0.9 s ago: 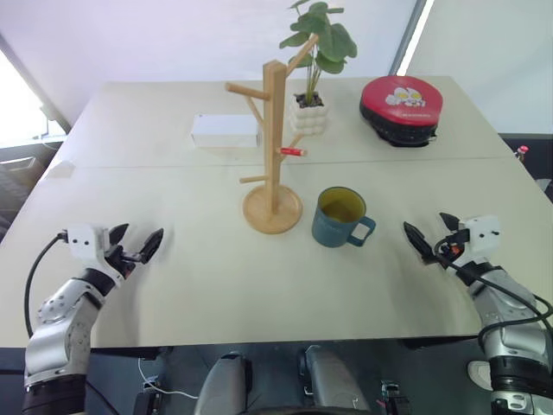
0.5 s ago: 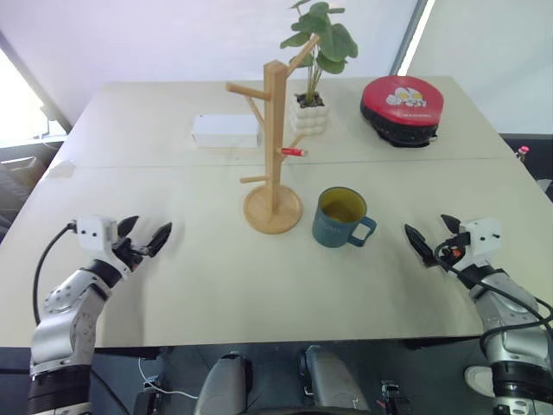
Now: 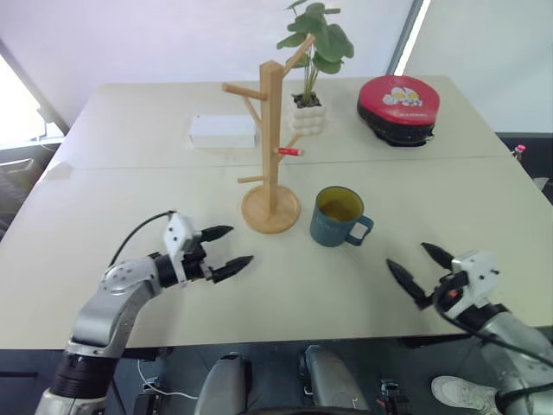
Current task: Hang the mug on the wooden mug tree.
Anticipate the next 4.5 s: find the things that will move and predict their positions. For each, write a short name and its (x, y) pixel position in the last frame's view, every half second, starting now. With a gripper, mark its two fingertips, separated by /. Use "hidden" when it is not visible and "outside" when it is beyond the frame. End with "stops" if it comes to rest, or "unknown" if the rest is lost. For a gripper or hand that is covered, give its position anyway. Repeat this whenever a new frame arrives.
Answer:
blue mug with yellow interior: (341, 217) (341, 217) (343, 223) (330, 230) (307, 229) (295, 207) (282, 186) (282, 181) (286, 184) (285, 185)
left gripper: (233, 227)/(253, 256) (279, 226)/(296, 264) (283, 229)/(301, 268) (265, 225)/(284, 261) (239, 212)/(261, 244) (233, 199)/(255, 231) (227, 186)/(250, 218) (222, 181)/(246, 211) (217, 179)/(241, 207) (202, 183)/(228, 205)
right gripper: (386, 259)/(422, 243) (353, 241)/(390, 231) (359, 231)/(374, 227) (354, 223)/(358, 220) (335, 207)/(336, 203) (322, 181)/(324, 176) (309, 155)/(312, 149) (316, 156)/(325, 143) (335, 173)/(355, 146) (351, 189)/(377, 162)

